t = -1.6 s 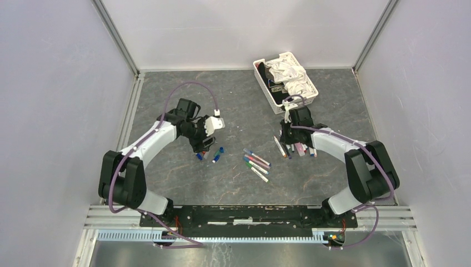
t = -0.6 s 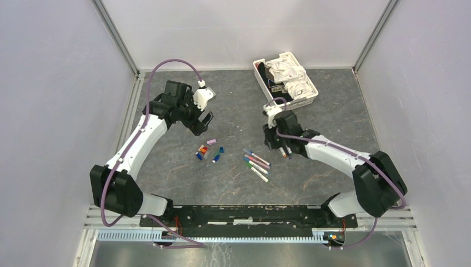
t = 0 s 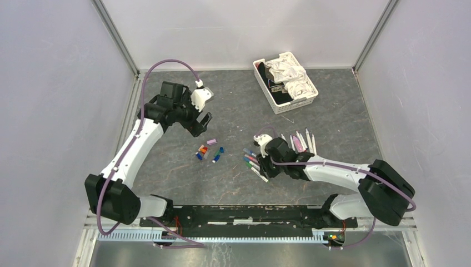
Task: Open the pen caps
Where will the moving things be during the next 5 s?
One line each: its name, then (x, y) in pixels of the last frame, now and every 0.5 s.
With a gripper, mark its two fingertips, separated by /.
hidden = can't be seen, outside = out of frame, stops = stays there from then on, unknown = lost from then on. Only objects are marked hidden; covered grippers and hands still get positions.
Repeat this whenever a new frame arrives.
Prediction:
white pen with green tip: (257, 173) (257, 173) (257, 173) (256, 174) (255, 174) (256, 174) (255, 175) (249, 175) (240, 171) (231, 169) (230, 171)
green pen cap: (249, 165) (249, 165) (249, 165) (249, 165) (249, 165) (249, 165) (249, 166) hidden (231, 164) (219, 162) (218, 165)
robot's left gripper: (193, 114)/(206, 129) (193, 117)/(206, 132) (193, 118)/(206, 133) (194, 119)/(206, 134) (194, 119)/(206, 134) (193, 119)/(206, 134) (193, 120)/(206, 135) (193, 120)/(206, 136) (202, 136)/(207, 155) (218, 153)/(216, 171) (217, 164)/(216, 174)
robot's right gripper: (261, 172)/(264, 169) (261, 177)/(265, 174) (258, 173)/(262, 169) (256, 174)/(260, 171) (257, 172)/(260, 169) (261, 181)/(266, 176) (257, 183)/(261, 179) (249, 176)/(251, 174) (245, 171)/(245, 171) (232, 170)/(232, 170) (231, 170)/(231, 170)

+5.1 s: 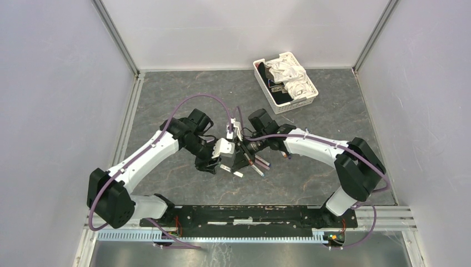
white pen with green tip: (230, 170) (230, 170) (236, 169) (257, 164) (277, 146) (274, 147) (275, 145) hidden (275, 145) (275, 145) hidden
green pen cap: (218, 164) (219, 165) (219, 165) hidden hidden (212, 155) stops
white pen with blue tip: (253, 166) (253, 166) (253, 166) (253, 166) (253, 166) (253, 166) (253, 166) (253, 166) (253, 166) (247, 165) (232, 159)
blue pen cap: hidden hidden hidden (245, 158) (245, 158) (245, 158) (245, 158) (245, 158) (245, 158) (240, 156) (222, 153)
robot's left gripper: (217, 164)/(216, 173) (219, 166)/(218, 168) (217, 161)/(217, 163) (203, 151)/(203, 153) (206, 151)/(207, 155) (206, 143)/(208, 151) (203, 120)/(210, 137) (188, 107)/(200, 124) (184, 104)/(198, 120) (192, 110)/(204, 127) (202, 135)/(205, 154)
robot's right gripper: (231, 170)/(231, 170) (228, 171)/(229, 168) (228, 166)/(228, 166) (250, 165)/(250, 165) (275, 140)/(275, 140) (272, 144)/(272, 144) (273, 142)/(277, 141) (252, 152)/(256, 149) (256, 171)/(259, 168) (253, 171)/(253, 170) (237, 161)/(237, 161)

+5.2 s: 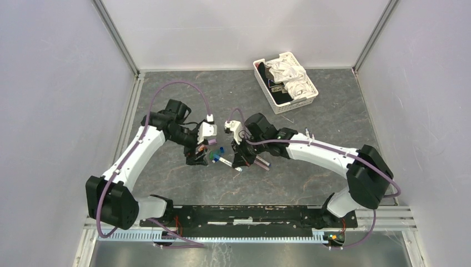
white pen with blue tip: (228, 163) (225, 168) (225, 165) (227, 163) (249, 162) (255, 158) (261, 153) (267, 148) hidden hidden hidden
robot's left gripper: (208, 145)/(208, 164) (216, 153)/(213, 170) (213, 164)/(213, 165) (214, 162)/(214, 163) (203, 149)/(203, 150) (207, 155)/(207, 158) (207, 145)/(209, 156) (195, 108)/(206, 126) (190, 110)/(202, 128) (192, 119)/(204, 137) (193, 122)/(204, 140)
robot's right gripper: (233, 165)/(233, 165) (230, 170)/(230, 170) (230, 167)/(230, 166) (223, 168)/(223, 167) (243, 166)/(243, 166) (264, 151)/(264, 151) (266, 146)/(268, 146) (264, 140)/(268, 138) (256, 166)/(258, 164) stops

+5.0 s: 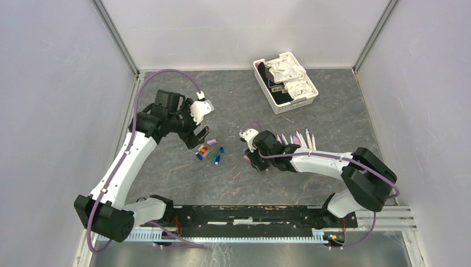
pink pen with red tip: (256, 163) (256, 163) (256, 164) (256, 164) (254, 166) (245, 168) (230, 168) (226, 170) (222, 172) (228, 171) (235, 170)
translucent pink pen cap: (248, 158) (247, 157) (247, 156) hidden (246, 160) (236, 163) (221, 165) (216, 167) (212, 169) hidden hidden
robot's left gripper: (193, 122)/(204, 140) (194, 123)/(204, 141) (194, 124)/(204, 142) (193, 124)/(204, 143) (195, 126)/(204, 145) (198, 137)/(205, 156) (204, 151)/(206, 171) (210, 159)/(208, 177) (211, 169)/(210, 172) (211, 170)/(210, 172) (212, 163)/(212, 165)
robot's right gripper: (253, 165)/(256, 161) (252, 163)/(256, 160) (251, 160)/(255, 156) (253, 164)/(256, 160) (253, 164)/(253, 163) (245, 171)/(246, 171) (226, 170)/(226, 169) (221, 175)/(221, 175) (217, 172)/(217, 172) (216, 172)/(216, 171) (221, 167)/(221, 167)

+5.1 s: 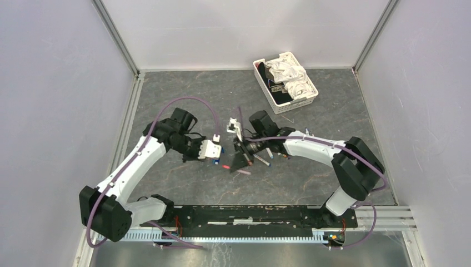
pink pen with red tip: (237, 170) (263, 159) (279, 145) (281, 146) (281, 146) (281, 146) hidden hidden (281, 146) stops
white pen with translucent blue cap: (257, 157) (257, 157) (257, 157) (257, 157) (257, 157) (257, 157) (257, 157) (254, 160) (249, 164) (236, 166) (231, 169)
robot's left gripper: (205, 159)/(205, 160) (202, 159)/(201, 161) (204, 157)/(204, 164) (207, 136)/(210, 150) (203, 125)/(209, 145) (202, 124)/(209, 143) (200, 122)/(208, 141) (201, 126)/(208, 145) (208, 142)/(209, 162) (219, 153)/(217, 172) (223, 160)/(221, 167)
robot's right gripper: (230, 170)/(230, 170) (259, 152)/(259, 152) (274, 138)/(274, 138) (272, 137)/(273, 136) (272, 137)/(276, 136) (260, 140)/(266, 136) (252, 159)/(257, 154) (254, 158)/(254, 158) (248, 163)/(248, 163) (234, 165)/(234, 165) (229, 166)/(229, 166)

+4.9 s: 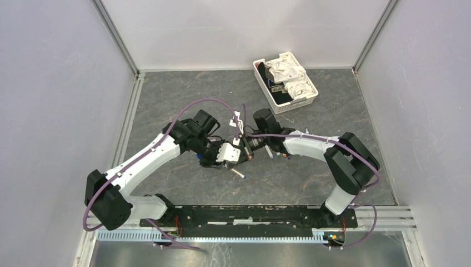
white pen with translucent blue cap: (231, 169) (231, 167) (231, 168) (229, 169) (230, 170) (252, 180) (238, 171) (230, 164) (226, 165) (229, 165) (242, 167)
robot's left gripper: (223, 159)/(221, 168) (221, 165)/(221, 166) (222, 162)/(219, 173) (220, 166)/(220, 168) (216, 165)/(215, 167) (204, 158)/(204, 158) (224, 153)/(215, 174) (223, 162)/(222, 165) (219, 164)/(218, 165) (211, 158)/(210, 160) (203, 157)/(203, 157)
robot's right gripper: (229, 166)/(229, 166) (225, 168)/(226, 167) (224, 171)/(224, 171) (222, 172)/(222, 171) (219, 171)/(219, 171) (251, 187)/(251, 186) (230, 173)/(230, 173) (222, 168)/(222, 168) (217, 169)/(217, 169) (210, 163)/(210, 163) (243, 182)/(243, 182)

